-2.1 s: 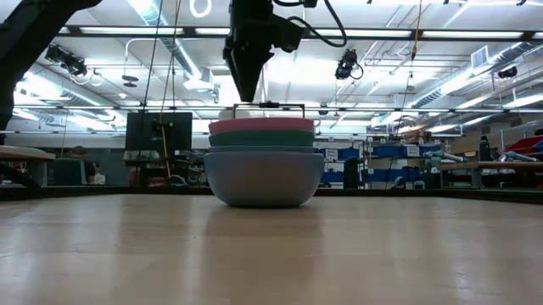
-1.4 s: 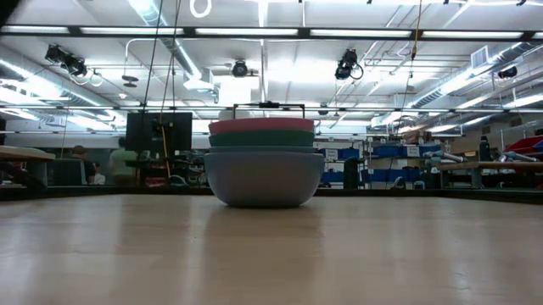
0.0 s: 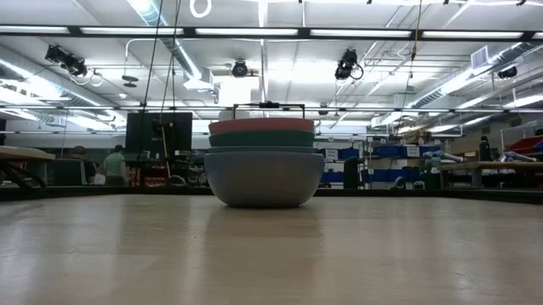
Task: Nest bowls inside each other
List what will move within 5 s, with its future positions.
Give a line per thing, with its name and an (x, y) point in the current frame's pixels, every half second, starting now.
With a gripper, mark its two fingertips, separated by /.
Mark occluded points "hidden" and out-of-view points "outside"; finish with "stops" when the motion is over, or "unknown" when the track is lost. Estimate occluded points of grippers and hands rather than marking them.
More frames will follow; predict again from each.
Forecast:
translucent purple bowl: hidden hidden (134, 58) (224, 82) (260, 121) hidden hidden hidden hidden hidden hidden
robot's left gripper: outside outside (148, 70)/(148, 70) (241, 75)/(241, 75) (244, 125)/(244, 125) (237, 124)/(247, 120) (228, 83)/(241, 75) outside outside outside outside

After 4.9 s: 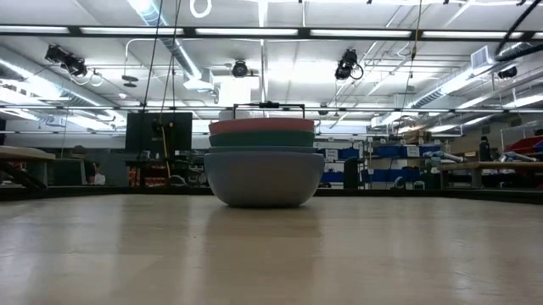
translucent pink bowl: hidden hidden (309, 55) (285, 110) (282, 127) hidden hidden hidden hidden hidden hidden
large lavender-gray bowl: (264, 179) (264, 179) (266, 179) (272, 179) stops
blue bowl: (263, 170) (263, 170) (266, 170) (274, 171) stops
green bowl: (262, 155) (262, 155) (266, 155) (276, 156) stops
coral red bowl: (261, 142) (261, 142) (266, 143) (276, 144) stops
robot's left gripper: outside outside outside outside outside outside outside outside (125, 56)/(126, 56) (123, 103)/(123, 103) (119, 70)/(119, 70)
robot's right gripper: outside (409, 65)/(409, 65) (284, 96)/(284, 96) (283, 128)/(283, 128) (281, 122)/(282, 122) (278, 110)/(283, 114) (358, 16)/(358, 17) (443, 21)/(443, 21) (427, 72)/(427, 72) (413, 97)/(413, 97) (387, 117)/(387, 117)

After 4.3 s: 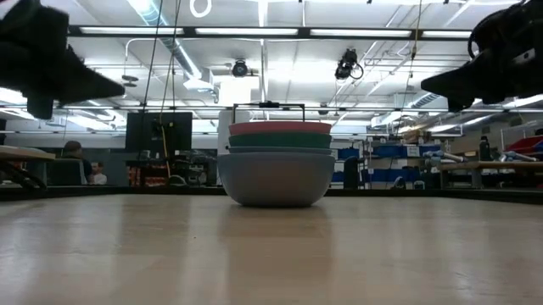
robot's left gripper: (125, 89)/(125, 89) (119, 101)/(119, 101) (116, 41)/(116, 41) (121, 55)/(121, 55) (121, 62)/(121, 62) (120, 65)/(120, 65) (120, 65)/(120, 65) (124, 67)/(124, 66) (110, 108)/(111, 108) (106, 114)/(107, 113) (106, 114)/(106, 113)
robot's right gripper: (419, 87)/(419, 87) (394, 99)/(394, 99) (375, 109)/(375, 109) (364, 128)/(364, 128) (343, 149)/(343, 149) (339, 170)/(339, 170) (375, 168)/(375, 168) (378, 162)/(378, 162) stops

